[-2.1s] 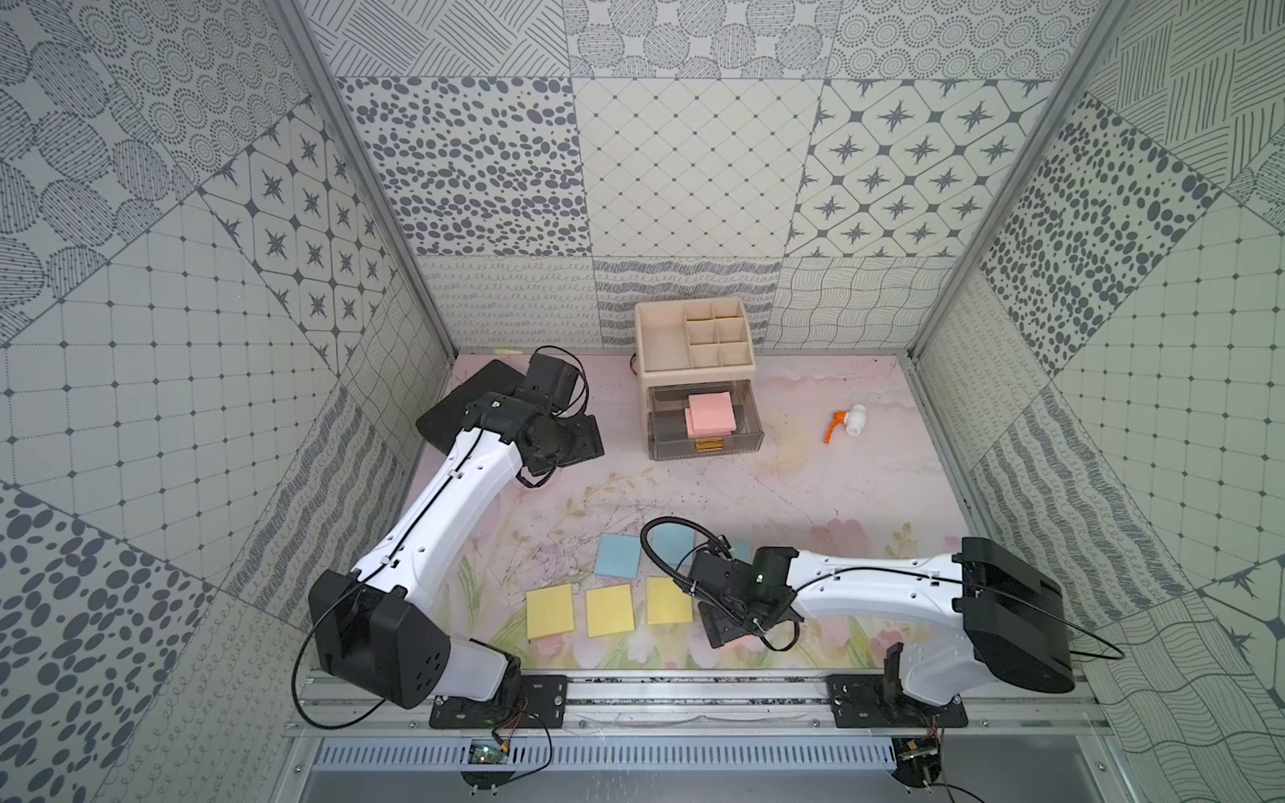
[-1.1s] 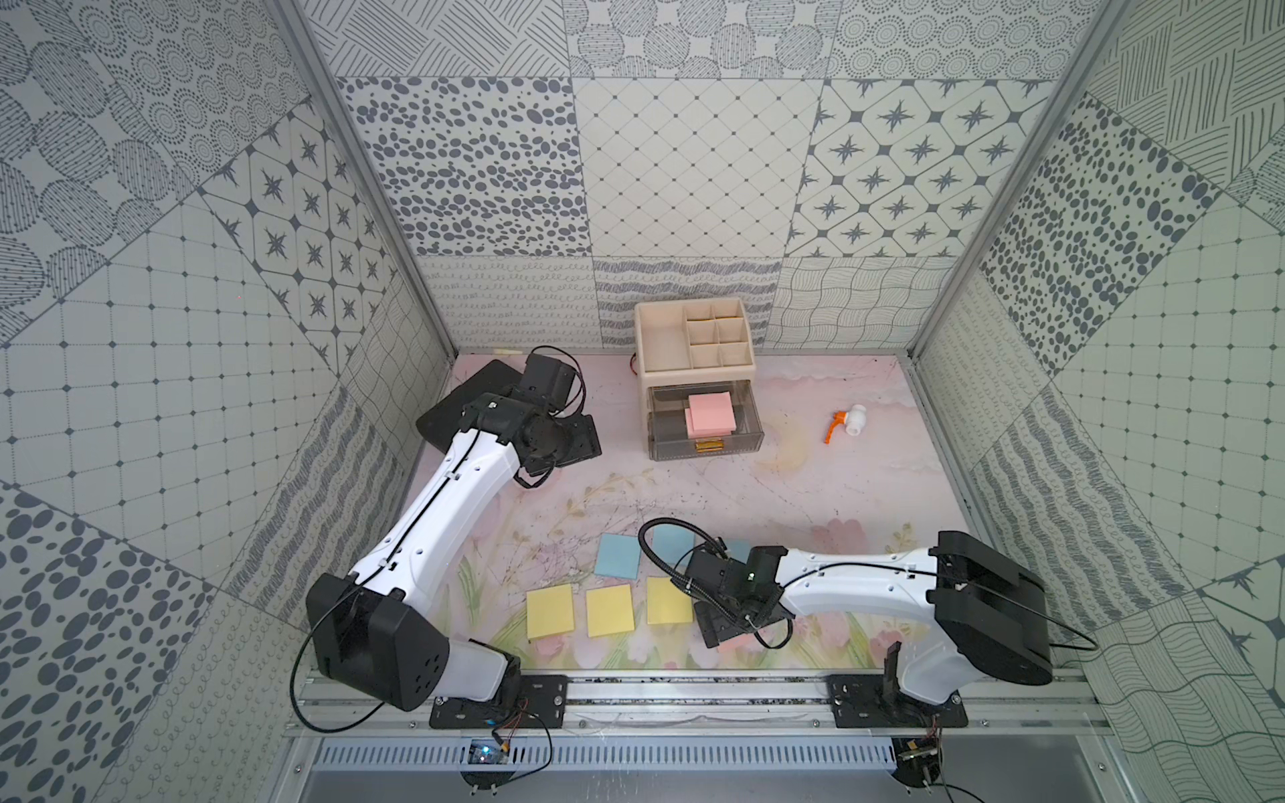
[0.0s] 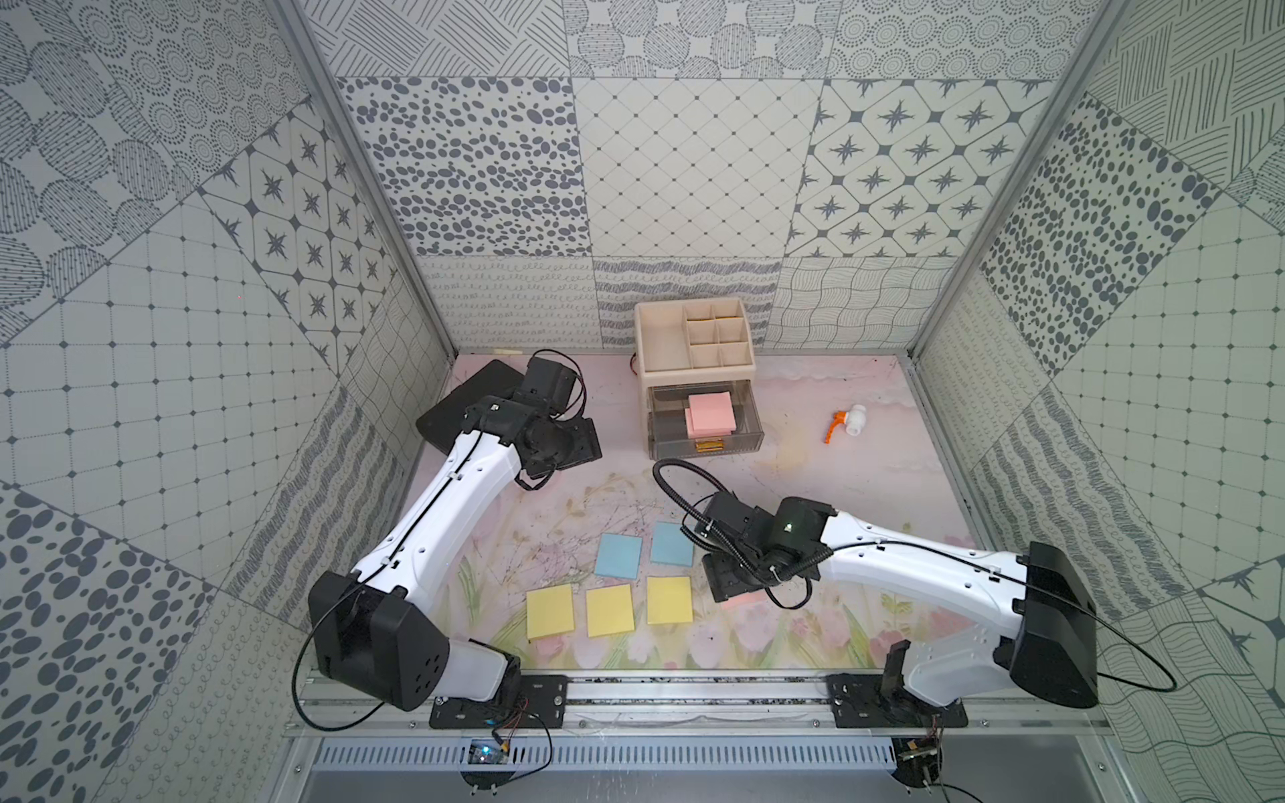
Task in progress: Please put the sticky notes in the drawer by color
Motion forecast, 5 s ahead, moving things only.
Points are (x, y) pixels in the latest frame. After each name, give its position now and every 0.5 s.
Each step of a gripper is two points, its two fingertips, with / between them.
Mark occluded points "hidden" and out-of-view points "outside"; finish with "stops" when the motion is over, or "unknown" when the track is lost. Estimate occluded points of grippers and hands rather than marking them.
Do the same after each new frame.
pink sticky note pad: (743, 584) (736, 477) (716, 416) (713, 418) (713, 418) (711, 416) (711, 416) (708, 416) (705, 416) (700, 411) hidden
robot's left gripper: (556, 461)/(594, 448) (559, 459)/(597, 446) (563, 458)/(600, 445) (564, 457)/(601, 444) (564, 455)/(602, 442) (565, 453)/(602, 440) (603, 384)/(631, 377) (629, 347)/(655, 343) (641, 349)/(646, 348) stops
robot's right gripper: (713, 582)/(754, 570) (706, 472)/(747, 463) (694, 407)/(733, 398) (693, 407)/(731, 396) (692, 408)/(732, 397) (690, 398)/(737, 384) (741, 438)/(741, 438) (706, 453)/(706, 453) (688, 447)/(689, 446) (677, 438)/(677, 438) (679, 399)/(679, 399)

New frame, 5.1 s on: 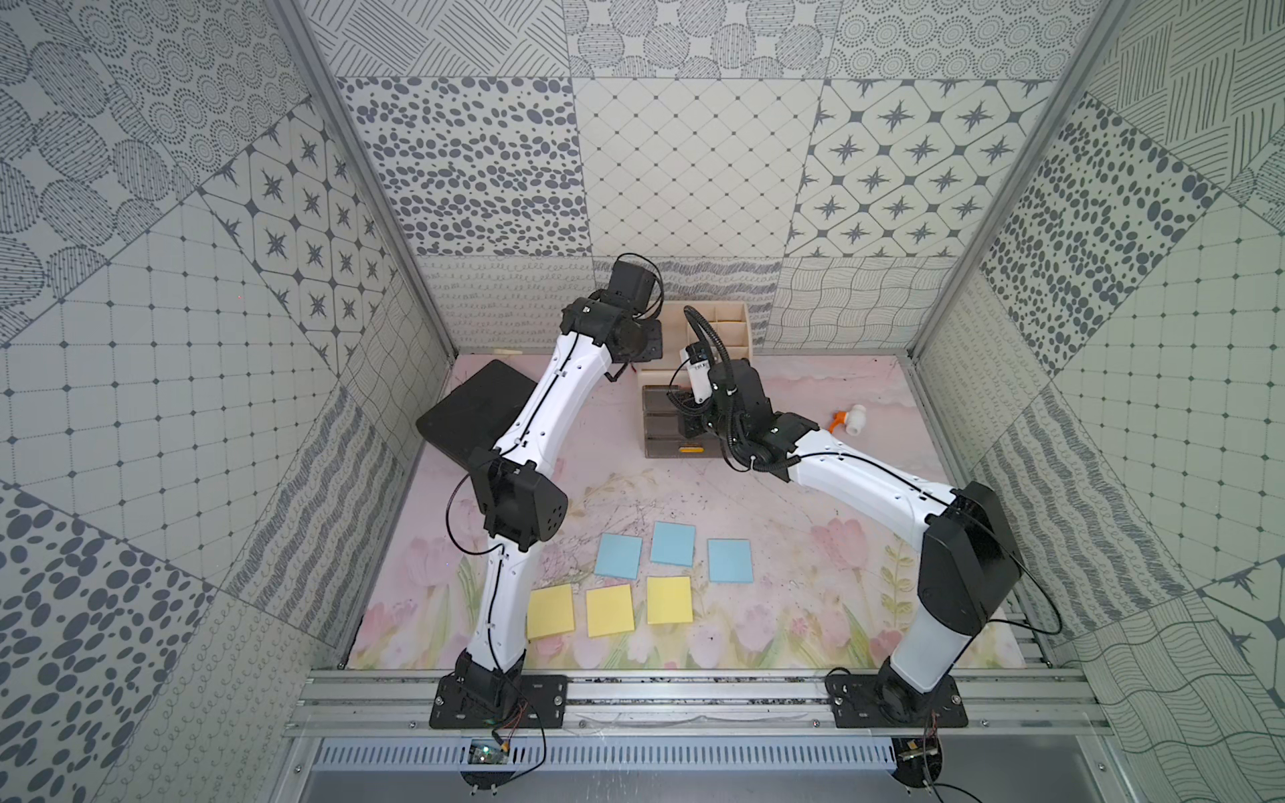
robot's right gripper: (678, 395)/(679, 395) (669, 392)/(680, 389) (696, 435)/(722, 439) (716, 432)/(726, 447) (712, 412)/(717, 426) (702, 411)/(704, 422) (694, 411)/(697, 421) (691, 411)/(693, 420) (691, 413)/(693, 419) (690, 414)/(691, 420) (681, 423)/(683, 430)

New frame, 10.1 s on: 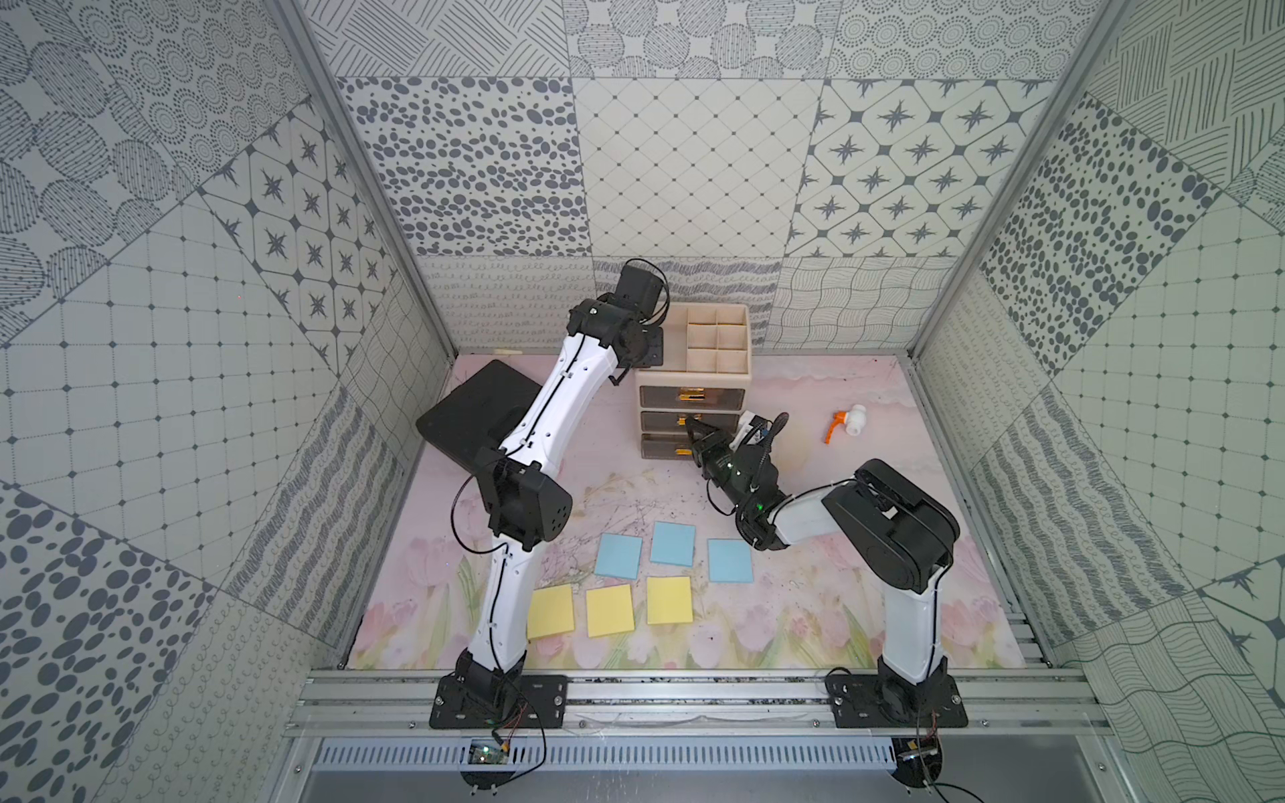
robot's right gripper: (686, 420)/(687, 423) (685, 419)/(686, 423) (684, 422)/(685, 426) (685, 426)/(685, 429) (685, 423)/(686, 427) (686, 424)/(687, 428) (688, 428)/(689, 432) (685, 425)/(687, 429) (685, 425)/(687, 428) (618, 439)/(618, 440) (691, 453)/(696, 467)

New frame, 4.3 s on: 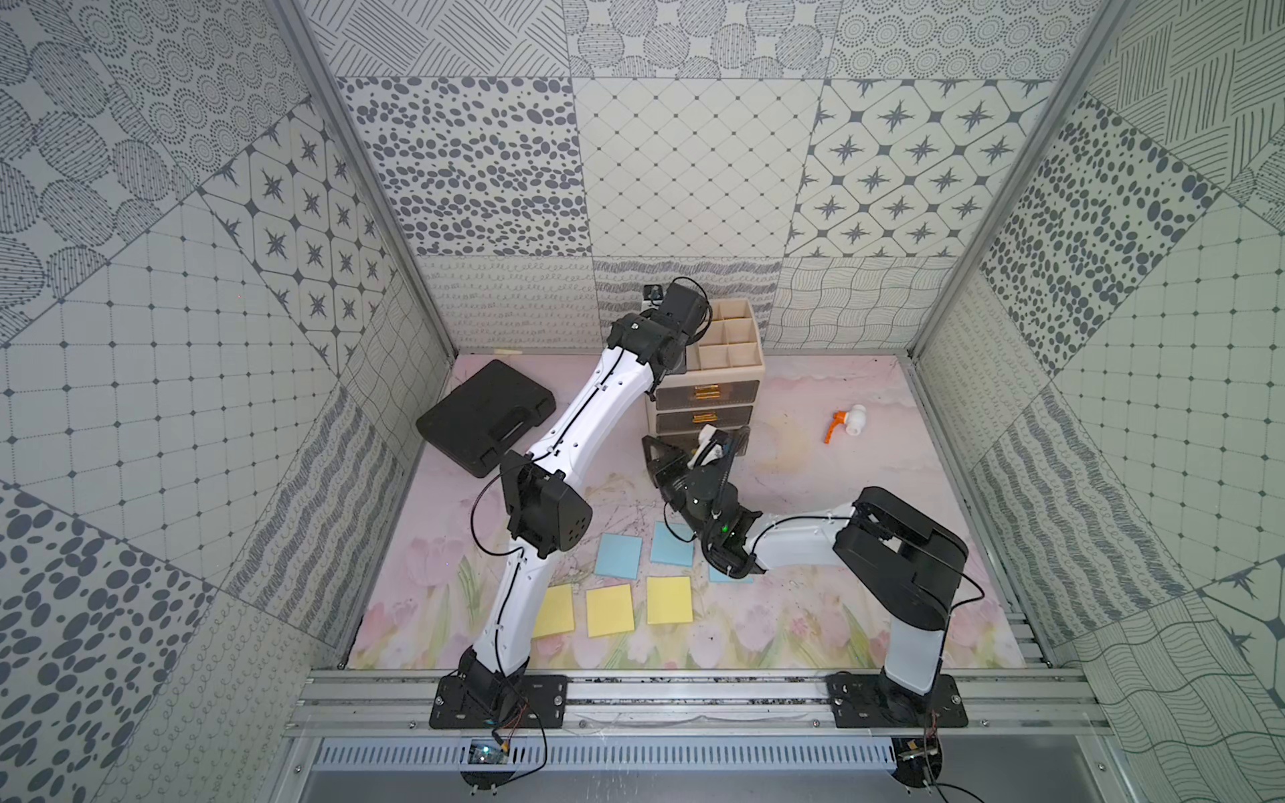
robot's right gripper: (648, 436)/(649, 438) (650, 445)/(652, 452) (718, 444)/(721, 457) (707, 428)/(708, 438) (705, 421)/(706, 431) (706, 417)/(707, 427) (705, 413)/(706, 422) (701, 410)/(701, 419) (700, 411)/(700, 417) (697, 413)/(697, 418) (683, 419)/(683, 425)

